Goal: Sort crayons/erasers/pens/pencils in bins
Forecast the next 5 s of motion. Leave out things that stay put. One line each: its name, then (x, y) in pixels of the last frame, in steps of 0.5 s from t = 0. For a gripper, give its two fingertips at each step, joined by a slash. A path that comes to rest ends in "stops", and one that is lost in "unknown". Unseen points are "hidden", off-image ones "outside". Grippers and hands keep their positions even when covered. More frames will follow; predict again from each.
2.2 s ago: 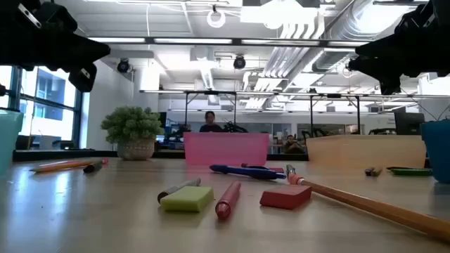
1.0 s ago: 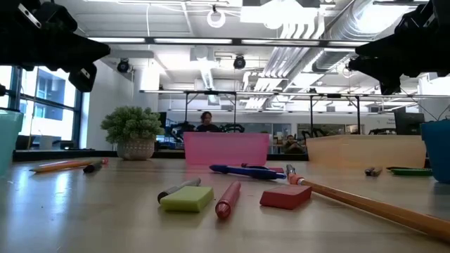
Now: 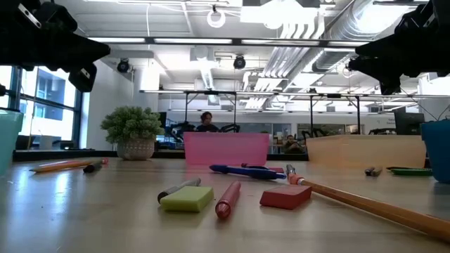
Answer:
robot's left gripper: (109, 51)/(109, 50) (110, 51)/(110, 51) (111, 48)/(111, 47) (112, 49)/(111, 47) (116, 64)/(113, 46) (117, 27)/(114, 11) (114, 61)/(118, 50) (110, 93)/(119, 86) (106, 119)/(117, 116) (99, 137)/(111, 136) (97, 152)/(109, 152)

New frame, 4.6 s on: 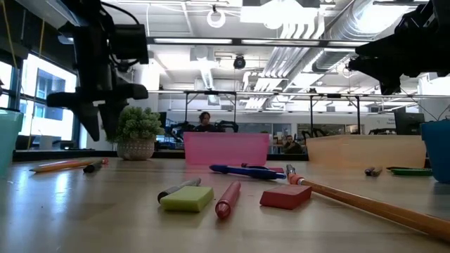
orange pencil: (69, 166) (69, 166) (69, 166) (64, 166) (64, 166) (74, 162) (82, 146) (75, 108) (59, 57) (31, 30) hidden
pink pencil: (71, 164) (71, 164) (71, 164) (60, 164) (52, 165) stops
robot's left gripper: (97, 140)/(109, 140) (99, 155)/(111, 155) (96, 163)/(108, 164) (103, 164)/(108, 165) (108, 164)/(111, 164) (114, 156)/(117, 157) (123, 139)/(126, 139) (129, 111)/(132, 109) (116, 71)/(117, 69) (69, 47)/(71, 46) outside

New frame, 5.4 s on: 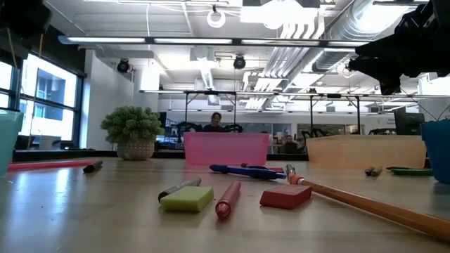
robot's left gripper: outside outside outside outside (82, 32)/(100, 16) (157, 24)/(172, 4) (211, 23)/(220, 4) (203, 30)/(209, 16) (189, 22)/(194, 8) (182, 21)/(186, 7) outside
robot's right gripper: (354, 53)/(349, 65) (354, 53)/(349, 65) (354, 53)/(349, 65) (354, 53)/(349, 65) (354, 52)/(349, 64) (356, 31)/(350, 48) (358, 36)/(358, 50) (370, 67)/(377, 77) (385, 96)/(396, 104) (388, 123)/(401, 127) (394, 141)/(405, 141)

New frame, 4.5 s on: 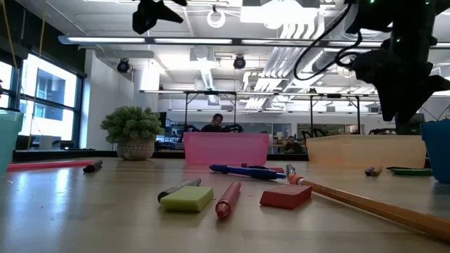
dark green crayon: (408, 169) (408, 169) (408, 169) (408, 169) (408, 169) (409, 169) (415, 169) (418, 166) (400, 149) (364, 122) (348, 109)
robot's left gripper: (182, 21)/(186, 7) outside (175, 0)/outside (175, 4)/outside (175, 4)/outside (176, 4)/outside (173, 6)/outside (160, 23)/(164, 11) (157, 29)/(161, 18) (157, 29)/(161, 19) (159, 34)/(163, 25)
robot's right gripper: (388, 123)/(401, 127) (394, 141)/(405, 141) (404, 145)/(414, 145) (397, 156)/(408, 156) (405, 175)/(419, 175) (418, 177)/(423, 177) (426, 177)/(426, 177) (425, 170)/(425, 170) (398, 150)/(398, 150) (355, 121)/(355, 121) (342, 109)/(343, 109)

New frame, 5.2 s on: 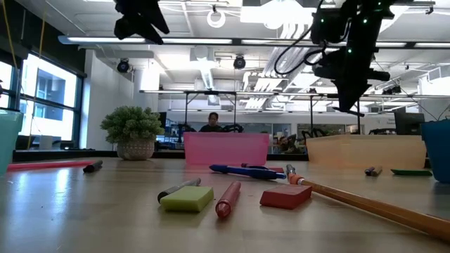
dark green crayon: (348, 111) (345, 124) hidden hidden hidden hidden hidden hidden hidden hidden hidden
robot's left gripper: (162, 44)/(167, 35) (187, 63)/(193, 56) (194, 71)/(200, 64) (214, 70)/(215, 63) (224, 57)/(223, 50) (235, 59)/(231, 52) (238, 119)/(230, 119) (233, 154)/(224, 158) (224, 168)/(213, 173) (221, 171)/(213, 174) (207, 175)/(206, 176)
robot's right gripper: (344, 112)/(344, 112) (342, 125)/(342, 125) (345, 152)/(345, 152) (338, 142)/(346, 142) (326, 94)/(334, 97) (322, 85)/(330, 90) stops

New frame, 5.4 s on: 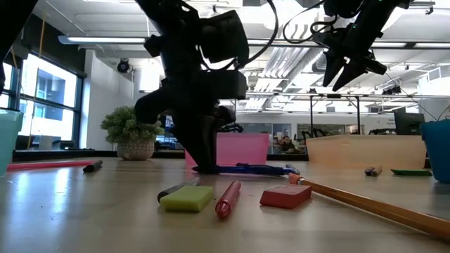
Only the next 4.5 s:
blue pen: (243, 169) (231, 148) (244, 94) (231, 98) (227, 113) hidden hidden hidden hidden hidden
robot's left gripper: (204, 177)/(203, 177) (199, 150)/(198, 149) (219, 104)/(218, 103) (217, 103)/(217, 103) (211, 122)/(212, 122) (209, 124)/(210, 124) (205, 126)/(212, 123) (222, 99)/(228, 94) (198, 90)/(202, 87) (192, 50)/(196, 44)
robot's right gripper: (325, 87)/(333, 91) (326, 87)/(334, 91) (326, 87)/(334, 91) (326, 87)/(334, 91) (327, 88)/(335, 91) (327, 88)/(333, 90) (324, 84)/(328, 88) (338, 87)/(340, 92) (381, 87)/(376, 92) (381, 78)/(374, 84)

